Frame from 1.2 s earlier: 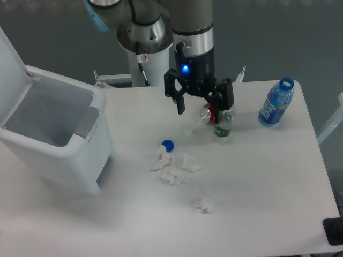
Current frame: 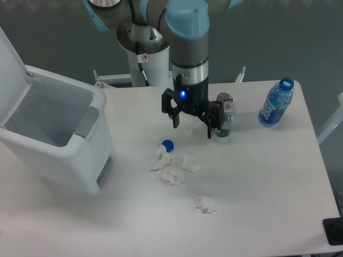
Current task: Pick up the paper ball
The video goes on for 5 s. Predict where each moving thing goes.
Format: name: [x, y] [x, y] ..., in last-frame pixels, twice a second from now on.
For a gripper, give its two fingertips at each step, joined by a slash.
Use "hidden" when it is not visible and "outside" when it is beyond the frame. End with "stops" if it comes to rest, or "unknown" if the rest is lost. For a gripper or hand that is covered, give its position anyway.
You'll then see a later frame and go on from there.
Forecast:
crumpled white paper ball: [205, 205] [205, 205] [205, 205] [205, 205] [205, 205] [205, 205] [205, 205] [205, 205] [206, 205] [210, 205] [213, 188]
gripper: [209, 135]/[178, 126] [214, 159]/[182, 152] [224, 181]/[193, 174] [227, 191]/[198, 181] [225, 205]/[202, 185] [224, 215]/[203, 193] [216, 216]/[196, 195] [212, 214]/[193, 193] [205, 207]/[200, 202] [204, 204]/[204, 204] [210, 190]/[210, 190]

